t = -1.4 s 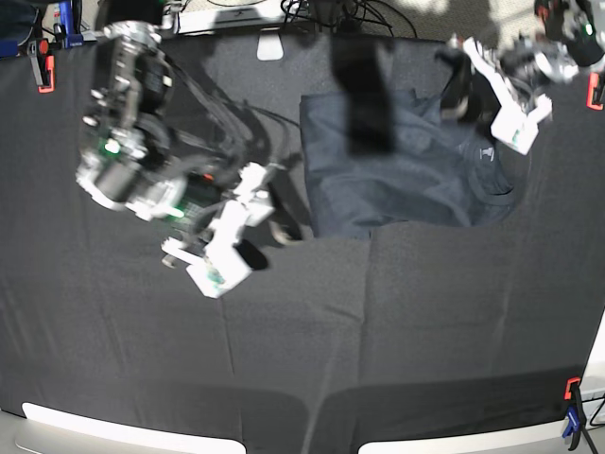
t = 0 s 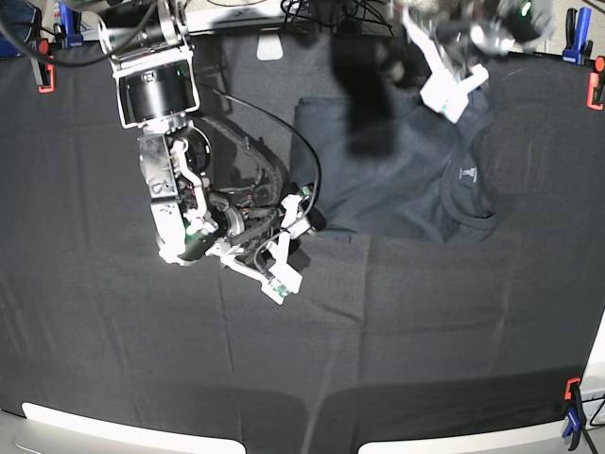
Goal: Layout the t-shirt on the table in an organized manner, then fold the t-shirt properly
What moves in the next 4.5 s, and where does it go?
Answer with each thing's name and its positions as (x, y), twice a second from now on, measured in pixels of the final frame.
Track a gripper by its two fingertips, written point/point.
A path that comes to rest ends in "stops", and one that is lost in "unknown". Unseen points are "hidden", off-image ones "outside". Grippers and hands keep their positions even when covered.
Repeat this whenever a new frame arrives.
dark navy t-shirt: (395, 167) (395, 177) (386, 188) stops
robot's left gripper: (393, 86)/(380, 77) (402, 137)/(391, 131) (449, 198)/(437, 193) (486, 226)/(473, 222) (448, 254)/(434, 247) (439, 203)/(427, 199) (414, 223)/(401, 215) (483, 141)/(469, 134) (490, 27)/(477, 21) outside
robot's right gripper: (320, 230)/(299, 248) (308, 206)/(288, 225) (336, 127)/(317, 150) (330, 124)/(310, 149) (256, 169)/(231, 186) (255, 167)/(230, 184) (257, 169)/(232, 185) (189, 137)/(160, 152) (158, 11)/(129, 17) outside

